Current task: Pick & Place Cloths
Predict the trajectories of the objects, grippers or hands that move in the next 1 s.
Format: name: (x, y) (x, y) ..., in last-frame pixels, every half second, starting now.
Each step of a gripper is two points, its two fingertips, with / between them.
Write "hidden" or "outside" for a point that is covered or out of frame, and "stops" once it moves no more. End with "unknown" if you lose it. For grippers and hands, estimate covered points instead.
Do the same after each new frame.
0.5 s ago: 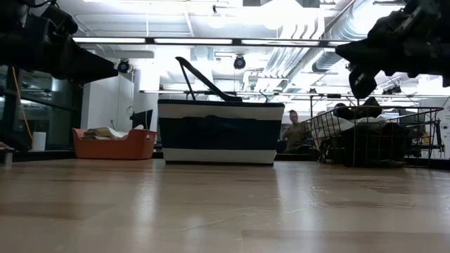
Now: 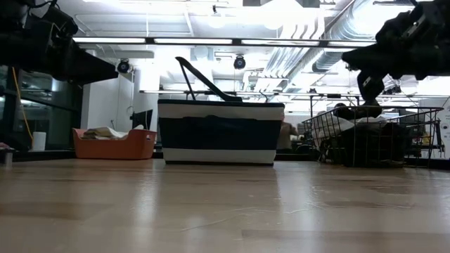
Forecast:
black cloth: (370, 84) (374, 93) (373, 95)
robot's right gripper: (342, 57)/(342, 58) (347, 77)/(347, 77) (347, 75)/(347, 75)

